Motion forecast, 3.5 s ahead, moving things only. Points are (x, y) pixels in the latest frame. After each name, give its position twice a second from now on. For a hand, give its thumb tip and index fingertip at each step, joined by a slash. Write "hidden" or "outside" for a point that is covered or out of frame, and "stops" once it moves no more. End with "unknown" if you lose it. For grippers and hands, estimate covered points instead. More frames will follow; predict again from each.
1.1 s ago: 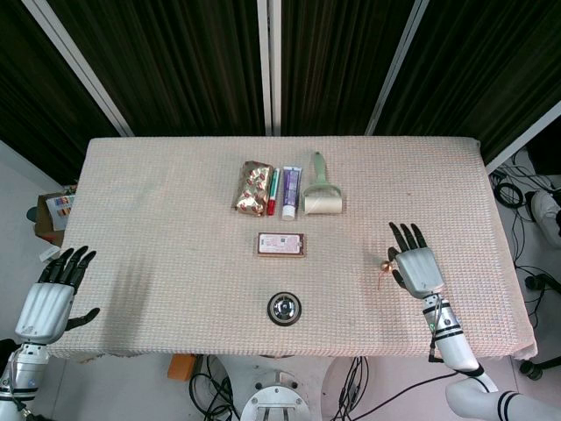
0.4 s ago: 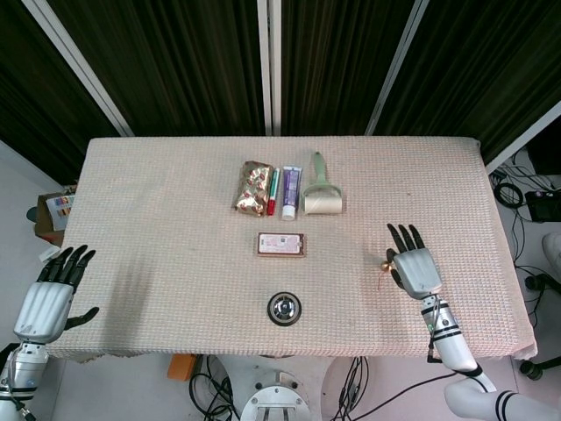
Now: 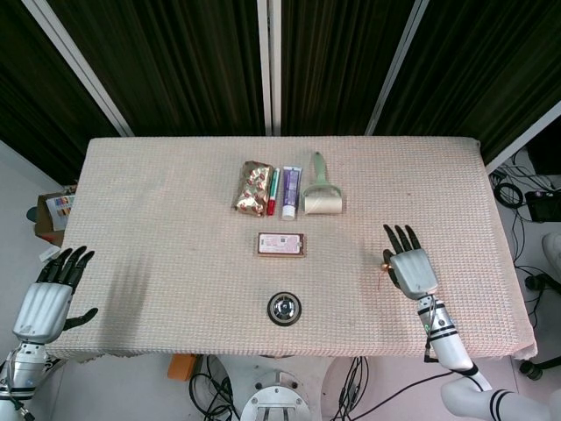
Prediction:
right robot hand: (388, 268)/(387, 263) (389, 267)/(388, 262) (389, 266)/(388, 263) (387, 265)/(386, 261) (385, 260)/(384, 256) (395, 259)/(394, 254) (395, 266)/(394, 261) (395, 271)/(393, 266)

